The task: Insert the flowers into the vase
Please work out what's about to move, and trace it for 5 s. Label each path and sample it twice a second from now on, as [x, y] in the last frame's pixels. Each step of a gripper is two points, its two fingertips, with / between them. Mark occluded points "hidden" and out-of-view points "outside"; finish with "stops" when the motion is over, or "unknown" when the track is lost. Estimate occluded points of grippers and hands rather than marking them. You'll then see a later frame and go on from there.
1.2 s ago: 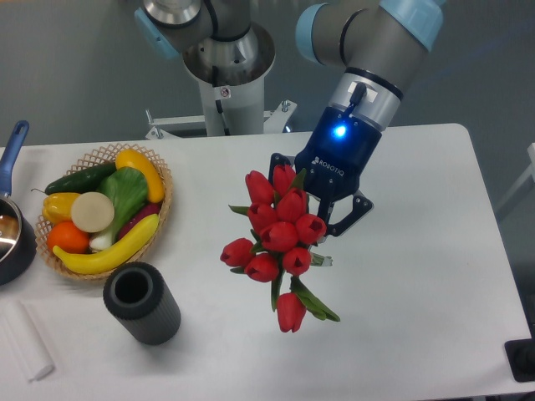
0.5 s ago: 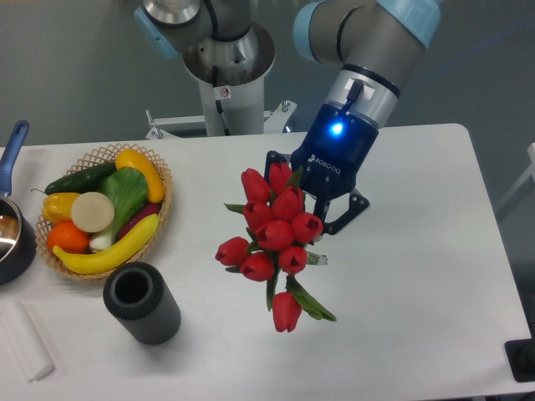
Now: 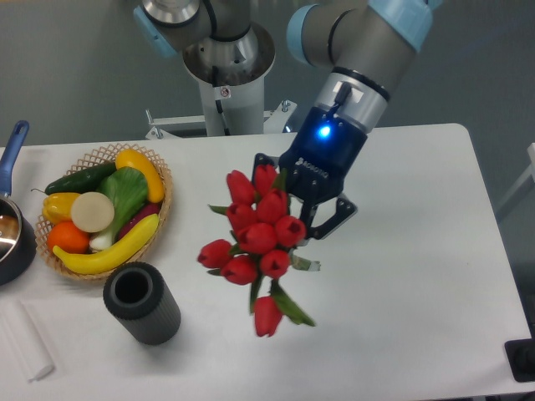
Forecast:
red tulip bouquet: [257, 242] [201, 226] [139, 198] [96, 186] [69, 189] [61, 210] [70, 236] [83, 255] [92, 264] [96, 269] [101, 275]
gripper: [287, 259]/[258, 242] [225, 259]/[200, 236] [156, 232]/[136, 204] [117, 222]/[100, 193] [84, 225]/[69, 194] [79, 242]/[65, 211] [88, 265]/[75, 234] [100, 281]/[86, 251] [108, 284]/[94, 254] [111, 286]/[99, 258] [119, 293]/[106, 264]

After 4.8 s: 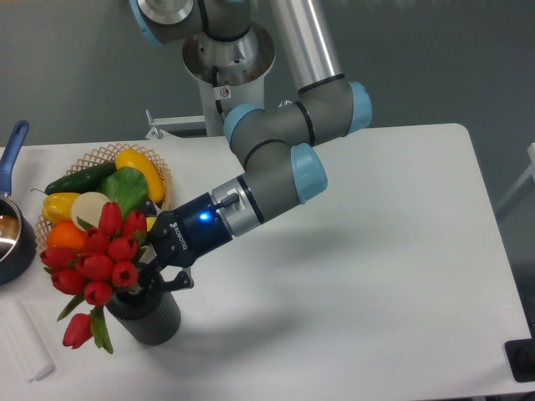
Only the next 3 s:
red tulip bouquet: [99, 272] [103, 279] [107, 285] [106, 290] stops
gripper: [115, 290]/[102, 262] [122, 296]/[109, 268] [133, 307]/[113, 263] [141, 306]/[118, 256] [181, 306]/[153, 261] [290, 270]/[246, 239] [344, 227]/[302, 205]

